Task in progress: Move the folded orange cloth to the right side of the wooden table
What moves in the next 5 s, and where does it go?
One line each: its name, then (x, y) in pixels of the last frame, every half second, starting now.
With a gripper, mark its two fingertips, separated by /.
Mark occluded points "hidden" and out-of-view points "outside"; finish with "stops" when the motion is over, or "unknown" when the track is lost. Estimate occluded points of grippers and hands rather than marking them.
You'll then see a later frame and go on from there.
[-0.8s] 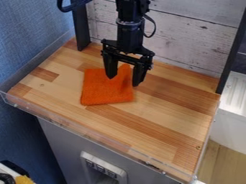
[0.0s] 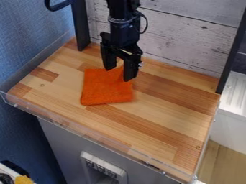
folded orange cloth: (107, 85) (107, 85) (107, 85) (107, 85) (109, 85) (117, 84) (128, 85) (139, 88) (144, 89) (152, 95) (166, 104)
black robot gripper: (108, 70)/(126, 81) (108, 73)/(120, 84) (107, 75)/(114, 87) (106, 78)/(108, 90) (110, 86)/(110, 92) (120, 90)/(121, 92) (134, 90)/(137, 92) (146, 93)/(150, 94) (151, 95)/(155, 96) (155, 98)/(163, 100) (151, 97)/(174, 104)

